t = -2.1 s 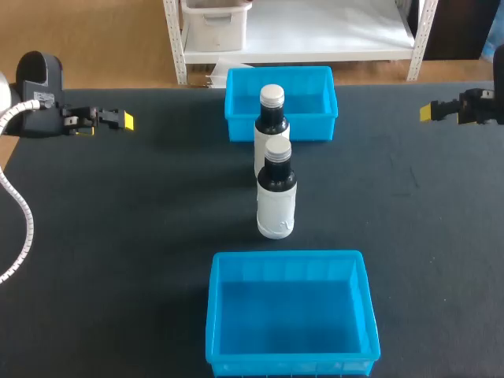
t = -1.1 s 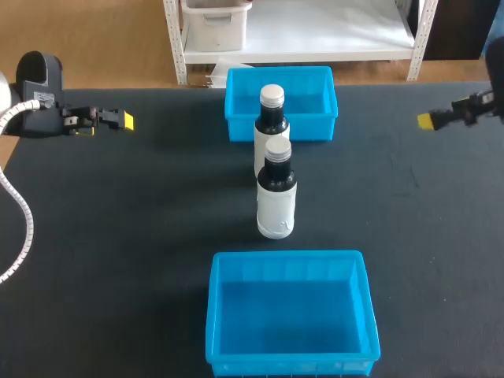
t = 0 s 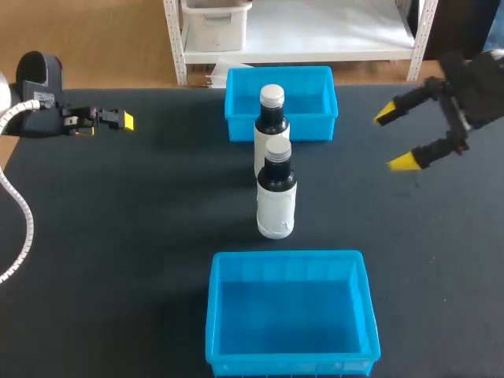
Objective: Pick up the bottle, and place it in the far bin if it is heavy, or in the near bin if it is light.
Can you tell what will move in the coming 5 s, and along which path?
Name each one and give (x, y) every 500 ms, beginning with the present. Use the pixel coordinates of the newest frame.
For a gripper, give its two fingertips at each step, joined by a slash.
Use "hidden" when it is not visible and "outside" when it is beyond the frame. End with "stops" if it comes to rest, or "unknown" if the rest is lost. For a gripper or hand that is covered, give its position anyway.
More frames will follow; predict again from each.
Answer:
dark bottle with white label and cap: (276, 190) (276, 190) (276, 190) (276, 190) (276, 190) (276, 190) (276, 190) (279, 188) (291, 178) (314, 161) (344, 149)
robot's right gripper: (393, 163)/(380, 122) (342, 172)/(331, 138) (308, 183)/(302, 150) (286, 183)/(281, 151) (274, 186)/(269, 154) (271, 188)/(266, 156) (269, 185)/(264, 157) (267, 177)/(265, 161) (281, 163)/(278, 146) (303, 146)/(301, 129) (333, 132)/(333, 116)

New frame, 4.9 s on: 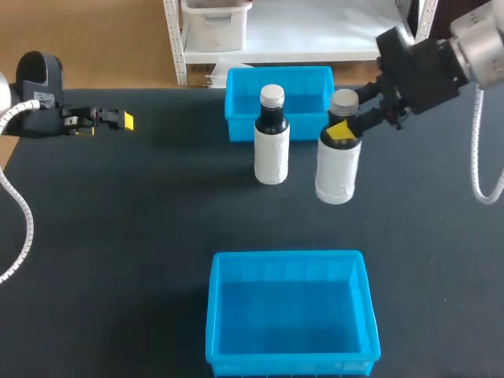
dark bottle with white label and cap: (339, 149) (367, 148) (394, 130) (396, 94) (368, 62) (324, 48) (288, 51) (270, 59) (265, 67) (261, 74) (258, 80)
robot's right gripper: (329, 133)/(329, 117) (359, 131)/(359, 115) (386, 120)/(388, 104) (397, 69)/(398, 53) (366, 39)/(367, 24) (315, 28)/(317, 15) (276, 33)/(280, 21) (253, 46)/(257, 35) (244, 56)/(250, 45) (244, 62)/(251, 50) (244, 65)/(255, 49)

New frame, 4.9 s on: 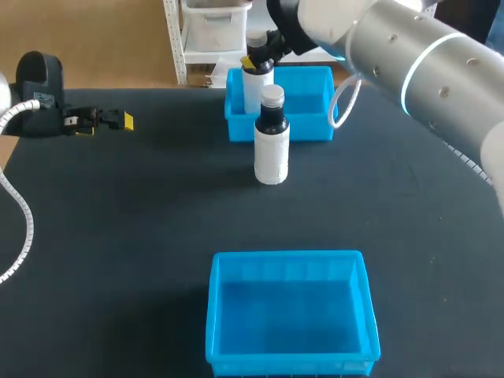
dark bottle with white label and cap: (272, 137) (272, 137) (272, 137) (272, 137) (272, 137) (272, 137) (272, 137) (272, 137) (272, 136) (283, 123) (320, 102)
robot's right gripper: (244, 63)/(252, 50) (258, 64)/(274, 42) (314, 69)/(319, 50) (354, 87)/(346, 68) (321, 119)/(310, 95) (290, 122)/(287, 95) (272, 130)/(271, 101) (266, 130)/(265, 101) (264, 120)/(263, 107) (275, 107)/(275, 93) (312, 85)/(313, 71)

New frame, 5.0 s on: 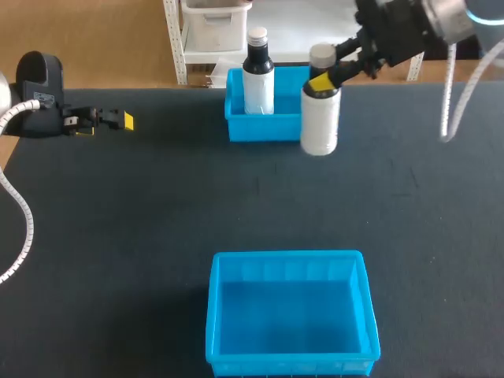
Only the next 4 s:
dark bottle with white label and cap: (320, 102) (365, 95) (401, 96) (412, 111) (380, 152) (326, 208) (272, 265) (258, 280) (262, 282)
robot's right gripper: (312, 85)/(313, 71) (360, 73)/(362, 58) (397, 77)/(399, 61) (414, 91)/(413, 74) (378, 124)/(375, 104) (315, 205)/(310, 180) (266, 251)/(259, 226) (249, 269)/(241, 247) (253, 270)/(246, 248)

